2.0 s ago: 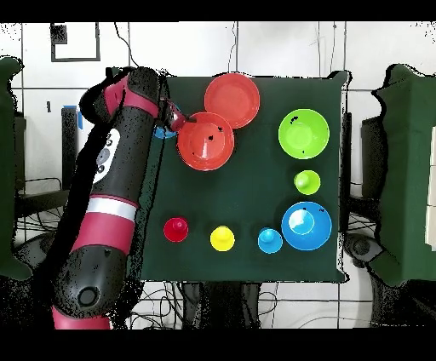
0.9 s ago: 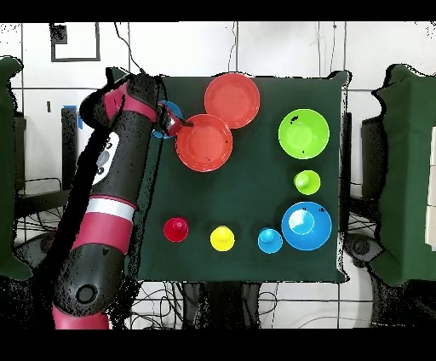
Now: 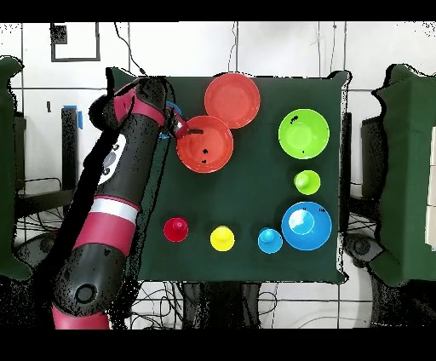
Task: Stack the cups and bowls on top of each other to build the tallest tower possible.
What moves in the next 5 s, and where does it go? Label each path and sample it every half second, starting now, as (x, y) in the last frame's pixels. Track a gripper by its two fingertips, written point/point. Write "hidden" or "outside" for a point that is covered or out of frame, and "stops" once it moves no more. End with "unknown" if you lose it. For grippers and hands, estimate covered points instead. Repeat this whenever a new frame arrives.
gripper: (193, 121)/(200, 129) (196, 122)/(202, 130) (196, 111)/(203, 120) (197, 98)/(204, 109) (207, 96)/(214, 108) (225, 105)/(232, 118) (235, 114)/(241, 127) (237, 116)/(243, 129) (238, 131)/(243, 143) (239, 137)/(244, 149) (240, 137)/(246, 149)

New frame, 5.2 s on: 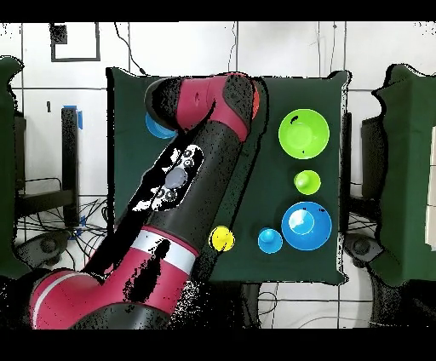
gripper: (243, 138)/(248, 150) (248, 139)/(254, 151) (253, 139)/(258, 151) (255, 118)/(263, 129) (262, 110)/(272, 119) (272, 111)/(285, 119) (269, 111)/(282, 120) (265, 115)/(278, 124) stops

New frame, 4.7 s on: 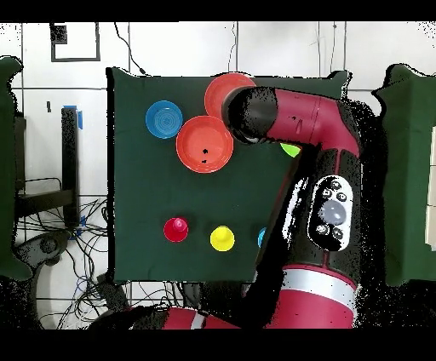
gripper: (264, 114)/(276, 122) (268, 115)/(281, 123) (273, 117)/(286, 125) (283, 120)/(295, 128) (283, 126)/(296, 134) (281, 128)/(294, 136) (283, 127)/(295, 135) (283, 131)/(296, 139) (278, 126)/(291, 134) (278, 128)/(291, 135) (284, 133)/(297, 140)

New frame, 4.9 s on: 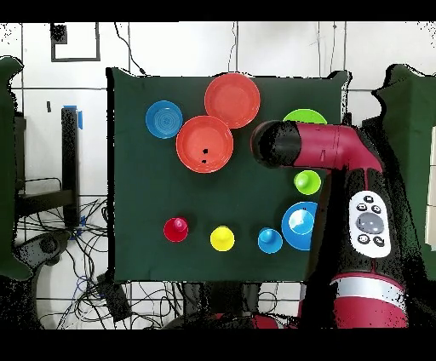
gripper: (282, 132)/(295, 139) (291, 137)/(304, 144) (292, 138)/(305, 145) (293, 140)/(305, 147) (293, 145)/(305, 152) (291, 147)/(302, 154) (289, 146)/(300, 153) (288, 147)/(299, 154) (287, 148)/(299, 155) (284, 150)/(296, 157) (281, 162)/(292, 169)

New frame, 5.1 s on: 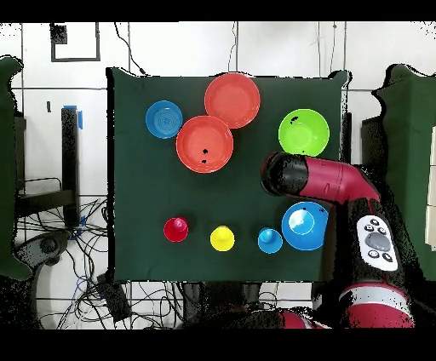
green cup: hidden hidden hidden hidden (307, 183) (302, 183) (300, 184) (302, 185) hidden hidden (259, 161)
gripper: (280, 163)/(292, 170) (282, 164)/(293, 172) (289, 168)/(300, 176) (297, 173)/(307, 182) (291, 168)/(301, 176) (283, 172)/(294, 180) (292, 180)/(292, 180) (293, 179)/(293, 179) (289, 176)/(289, 176) (268, 161)/(268, 161) (252, 145)/(252, 145)

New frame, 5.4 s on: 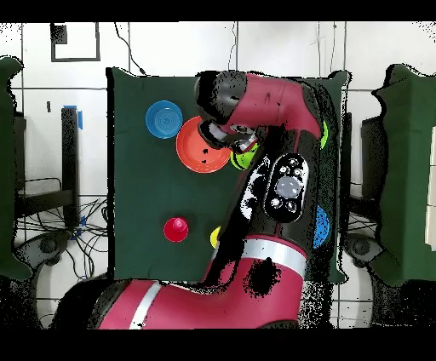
green cup: (245, 155) (230, 145) (226, 140) (221, 132) (218, 117) (213, 110) (206, 117) (206, 130) (214, 136) (218, 140) (219, 142)
gripper: (239, 147)/(239, 147) (224, 139)/(224, 139) (220, 134)/(220, 134) (216, 126)/(216, 126) (214, 105)/(214, 105) (210, 93)/(210, 93) (201, 108)/(201, 108) (201, 117)/(201, 117) (211, 122)/(211, 122) (214, 128)/(214, 128) (216, 126)/(216, 126)

